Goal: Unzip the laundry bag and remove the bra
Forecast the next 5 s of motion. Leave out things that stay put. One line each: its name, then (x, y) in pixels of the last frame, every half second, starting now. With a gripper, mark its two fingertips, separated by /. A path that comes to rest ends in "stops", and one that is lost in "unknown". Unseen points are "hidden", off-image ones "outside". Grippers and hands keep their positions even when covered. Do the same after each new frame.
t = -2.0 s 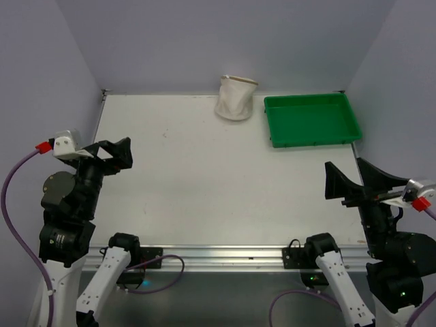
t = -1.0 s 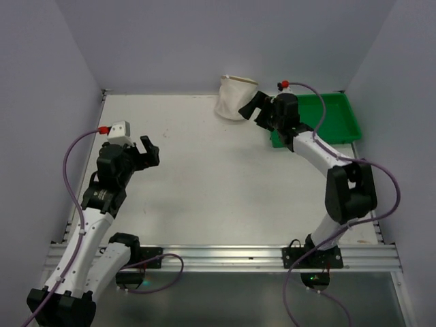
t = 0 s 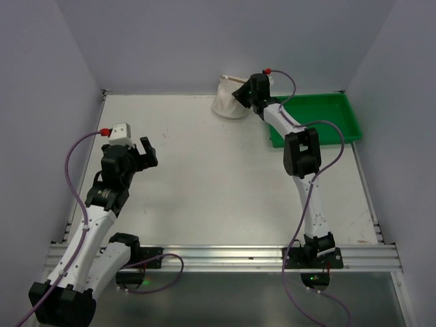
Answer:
white mesh laundry bag: (233, 97) (231, 113) (225, 162) (224, 177) (224, 178) (224, 177) (220, 175) (218, 174) (216, 174) (213, 174) (211, 177)
robot's left gripper: (129, 154)/(154, 149) (128, 154)/(153, 149) (147, 157)/(169, 154) (184, 166)/(201, 161) (189, 177)/(203, 169) (196, 174)/(207, 166) (206, 169)/(206, 169) (205, 170)/(205, 170) (204, 170)/(204, 170) (204, 170)/(204, 170) (197, 176)/(197, 176)
robot's right gripper: (234, 93)/(237, 96) (237, 112)/(237, 112) (226, 160)/(226, 160) (234, 178)/(243, 176) (237, 176)/(251, 171) (225, 187)/(239, 181) (214, 190)/(227, 183) (208, 192)/(217, 190) (211, 189)/(217, 189) (217, 187)/(217, 187) (243, 182)/(243, 182)

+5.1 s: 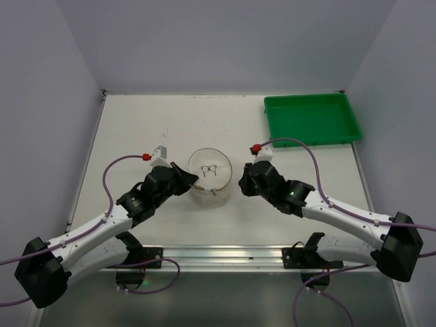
white mesh laundry bag: (211, 178) (211, 178) (211, 178) (211, 178) (211, 178) (212, 175) (216, 175) (218, 175) (217, 173) (214, 171) (212, 168)
robot's left gripper: (197, 177)/(197, 177) (198, 177)/(198, 177) (199, 177)/(199, 177) (199, 177)/(199, 177) (199, 177)/(199, 177) (193, 175)/(193, 175) (187, 155)/(206, 148) (184, 176)/(197, 169) (199, 173)/(199, 173) (199, 160)/(199, 160) (179, 151)/(198, 144)
robot's right gripper: (239, 183)/(241, 183) (208, 197)/(217, 193) (208, 198)/(217, 193) (210, 197)/(217, 193) (213, 195)/(213, 195) (235, 183)/(235, 183) (210, 196)/(210, 196) (200, 191)/(200, 191) (217, 190)/(217, 190) (232, 187)/(232, 187) (196, 182)/(196, 182)

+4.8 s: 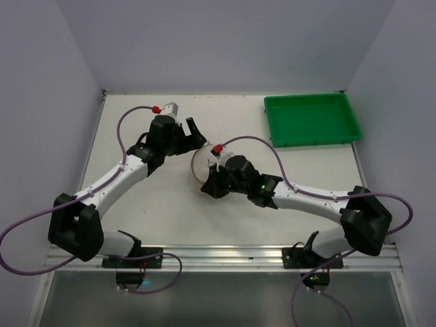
white mesh laundry bag: (213, 169) (211, 167) (207, 164) (211, 163) (212, 171) (212, 168) (211, 167) (206, 171) (205, 172) (203, 170) (189, 167)
robot's left gripper: (186, 146)/(206, 140) (187, 174)/(198, 170) (193, 168)/(193, 168) (194, 148)/(201, 147) (175, 164)/(193, 156) (193, 170)/(193, 170) (192, 171)/(192, 171) (175, 177)/(188, 173) (177, 166)/(186, 164) (182, 159)/(182, 159) (182, 143)/(183, 143)
robot's right gripper: (202, 189)/(202, 189) (195, 184)/(195, 184) (229, 178)/(229, 178) (214, 188)/(214, 188) (194, 185)/(194, 185) (200, 186)/(200, 186) (236, 177)/(236, 177) (226, 178)/(243, 172) (234, 179)/(252, 174) (235, 181)/(253, 176) (239, 178)/(257, 173)

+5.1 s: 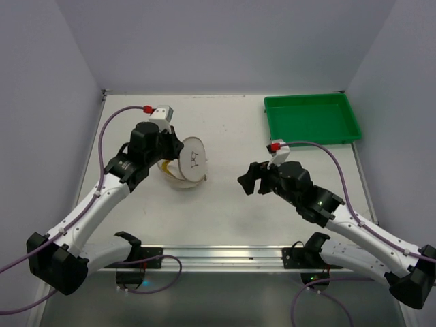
white mesh laundry bag: (185, 166) (191, 174) (202, 178) (200, 175) (202, 175) (214, 175) (217, 179) (219, 184) (221, 188) stops
white bra: (180, 168) (189, 174) (185, 171) (185, 171) (189, 171) (208, 174) (207, 176) (204, 172) (226, 139) (309, 87) (315, 108)
yellow bra: (174, 168) hidden hidden (176, 172) (180, 173) (199, 180) (201, 183) (201, 187) stops
robot's left gripper: (182, 145)/(183, 145) (211, 161)/(212, 162) (225, 162)/(247, 168) (155, 145)/(177, 143) (168, 165)/(171, 165) (190, 176)/(190, 176) stops
robot's right gripper: (239, 179)/(256, 174) (239, 179)/(256, 174) (259, 174)/(277, 171) (236, 182)/(254, 176) (222, 184)/(238, 177) (197, 171)/(216, 165) (199, 176)/(207, 173) (198, 182)/(199, 181) (226, 134)/(227, 134) (303, 78)/(304, 78) (329, 96)/(329, 96)

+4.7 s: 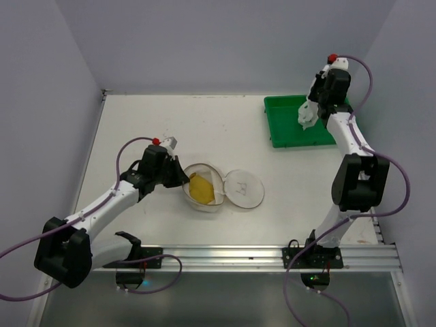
white mesh laundry bag: (221, 188) (221, 188) (221, 188) (221, 187) (220, 189) (219, 190) (219, 190) (221, 201) (222, 207) stops
white bra: (313, 102) (317, 112) (318, 117) stops
yellow bra: (201, 189) (201, 189) (201, 188) (200, 187) (199, 190) (199, 191) (201, 191) (196, 181) (216, 138) (265, 99) (291, 101)
robot's left gripper: (189, 180)/(189, 180) (189, 179)/(189, 179) (189, 179)/(189, 179) (188, 176)/(188, 176) (186, 180)/(186, 180) (184, 185)/(184, 185) (182, 186)/(182, 186) (182, 187)/(182, 187) stops
robot's right gripper: (314, 88)/(314, 88) (331, 97)/(333, 97) (308, 100)/(327, 106) (223, 147)/(240, 142) (190, 193)/(202, 184) (186, 197)/(202, 185) (198, 193)/(199, 192) (196, 187)/(197, 187) (204, 150)/(205, 150) (281, 86)/(281, 86) (289, 105)/(290, 105)

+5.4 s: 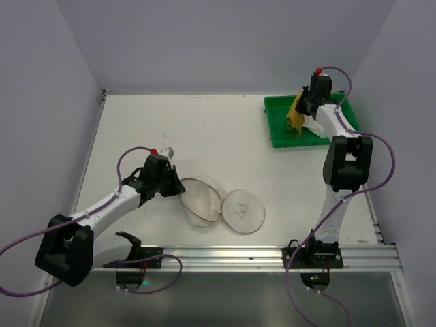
white mesh laundry bag: (221, 206) (222, 205) (222, 203) (222, 199) (220, 195) (219, 195) (219, 196) (217, 196) (220, 188) (217, 191) (215, 192)
robot's left gripper: (185, 190)/(185, 190) (185, 187)/(185, 187) (187, 181)/(187, 181) (189, 175)/(189, 175) (183, 178)/(183, 178) (184, 194)/(184, 194) (185, 193)/(185, 193) (185, 195)/(185, 195) (189, 194)/(189, 194) (199, 194)/(199, 194) (199, 194)/(199, 194)
robot's right gripper: (298, 108)/(299, 109) (287, 114)/(302, 120) (273, 132)/(291, 139) (242, 196)/(259, 199) (228, 190)/(243, 196) (236, 163)/(254, 168) (252, 187)/(269, 191) (252, 191)/(253, 191) (255, 171)/(255, 171) (227, 176)/(227, 176) (200, 195)/(200, 195)

